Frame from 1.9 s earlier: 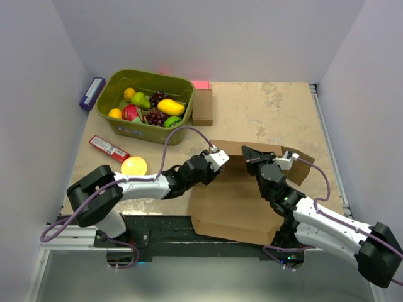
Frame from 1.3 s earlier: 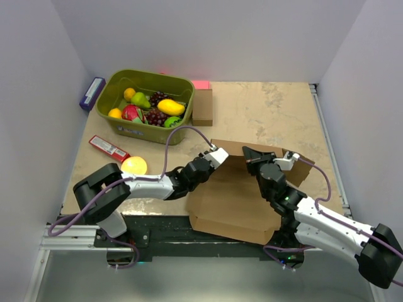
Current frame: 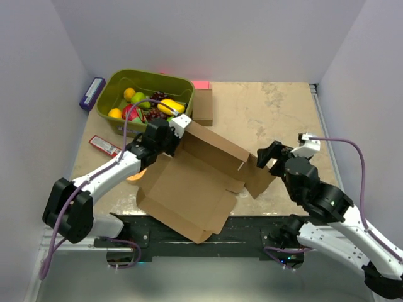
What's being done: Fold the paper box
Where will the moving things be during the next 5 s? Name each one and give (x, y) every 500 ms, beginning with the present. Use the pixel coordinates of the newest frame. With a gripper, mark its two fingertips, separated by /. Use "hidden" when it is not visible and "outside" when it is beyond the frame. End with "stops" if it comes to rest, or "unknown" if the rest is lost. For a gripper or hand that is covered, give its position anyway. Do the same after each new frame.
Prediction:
large brown cardboard box: (199, 179) (193, 181) (191, 182) (190, 181) (190, 180) (189, 178) (189, 178) (195, 180) (199, 179) (198, 175) (197, 176)
robot's left gripper: (178, 142)/(179, 143) (173, 143)/(174, 144) (171, 142)/(171, 142) (169, 142)/(170, 143) (167, 140)/(168, 141) (166, 140)/(167, 140) (165, 139)/(166, 140) (173, 144)/(175, 145) (173, 145)/(185, 151) (167, 138)/(183, 146) (166, 130)/(181, 139)
robot's right gripper: (258, 150)/(280, 155) (248, 169)/(269, 172) (250, 176)/(253, 176) (250, 176)/(252, 176) (251, 175)/(253, 175) (253, 176)/(253, 176) (253, 176)/(253, 176) (258, 171)/(258, 171) stops

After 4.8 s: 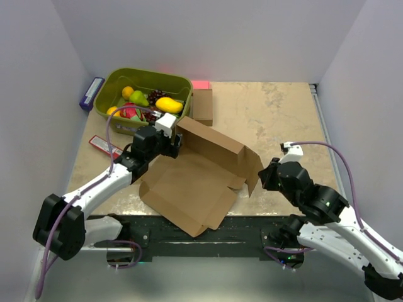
large brown cardboard box: (198, 175) (196, 177) (194, 178) (193, 180) (192, 180) (192, 181) (192, 182) (191, 184) (187, 185) (191, 181) (192, 180)
robot's left gripper: (165, 135)/(181, 143) (168, 130)/(183, 139) (170, 132)/(180, 138) (175, 133)/(178, 135) (174, 133)/(175, 133) (171, 134)/(178, 136) (160, 138)/(178, 144) (155, 133)/(174, 137) (156, 125)/(173, 128) (151, 123)/(169, 126) (151, 129)/(169, 131)
robot's right gripper: (260, 172)/(260, 172) (258, 174)/(258, 174) (257, 175)/(257, 175) (257, 176)/(257, 176) (256, 175)/(256, 175) (256, 175)/(256, 175) (252, 172)/(259, 172) (247, 171)/(258, 172) (246, 165)/(246, 165) (246, 149)/(246, 149) (240, 150)/(261, 145)

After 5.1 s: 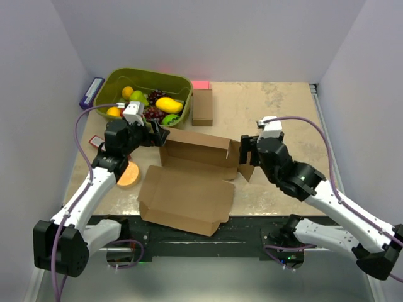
robot's left gripper: (151, 128)/(168, 131) (153, 130)/(168, 132) (156, 131)/(168, 132) (158, 131)/(167, 132) (159, 130)/(166, 131) (159, 130)/(166, 131) (159, 130)/(166, 131) (161, 129)/(167, 130) stops
robot's right gripper: (240, 148)/(262, 145) (219, 152)/(235, 156) (214, 149)/(227, 154) (221, 146)/(234, 152) (219, 141)/(230, 146) (215, 142)/(221, 146) (217, 140)/(218, 141) (219, 137)/(221, 141) (228, 147)/(236, 153) (234, 169)/(241, 172) (241, 168)/(244, 169)

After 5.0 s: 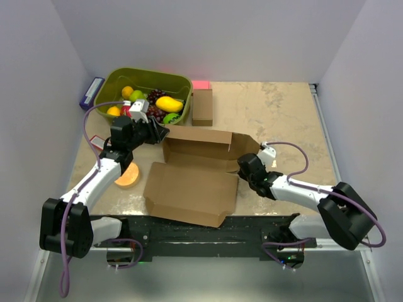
robot's right gripper: (241, 167)/(244, 168) (235, 162)/(237, 163) (227, 162)/(229, 163) (224, 161)/(225, 161) (221, 162)/(223, 163) (215, 164)/(229, 168) (217, 160)/(221, 160) (229, 160)/(230, 160) (238, 162)/(239, 162) (228, 161)/(228, 161) (224, 156)/(224, 156)

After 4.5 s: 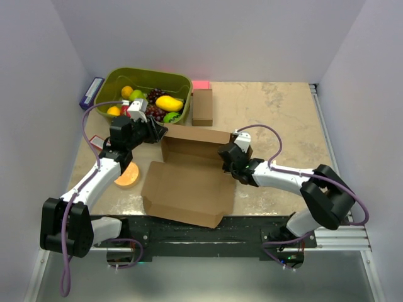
robot's right gripper: (228, 161)/(228, 161) (224, 156)/(224, 156) (220, 162)/(220, 162) (224, 163)/(236, 165) (244, 159)/(263, 163) (246, 161)/(250, 161) (243, 157)/(243, 157) (237, 157)/(237, 157) (228, 160)/(230, 160) (237, 143)/(255, 146) (248, 158)/(263, 160)

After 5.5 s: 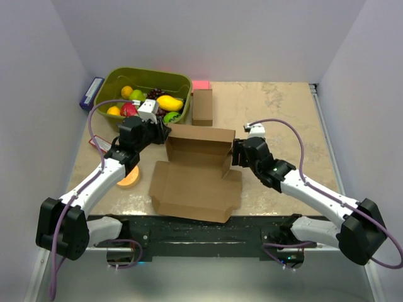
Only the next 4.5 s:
large brown cardboard box: (196, 172) (196, 171) (196, 171) (196, 171) (197, 171) (202, 170) (203, 170) (201, 169) (202, 171) (206, 178)
robot's left gripper: (166, 128)/(170, 129) (165, 128)/(169, 129) (165, 128)/(170, 129) (165, 128)/(169, 129) (165, 128)/(170, 129) (168, 129)/(172, 130) (169, 129)/(173, 130) (169, 129)/(173, 130) (166, 132)/(176, 134) (157, 128)/(172, 135)
robot's right gripper: (233, 153)/(248, 152) (227, 153)/(241, 150) (225, 151)/(239, 147) (221, 148)/(235, 144) (225, 146)/(232, 145) (232, 143)/(235, 143) (234, 141)/(236, 142) (236, 142)/(238, 143) (239, 145)/(241, 146) (242, 156)/(243, 156)

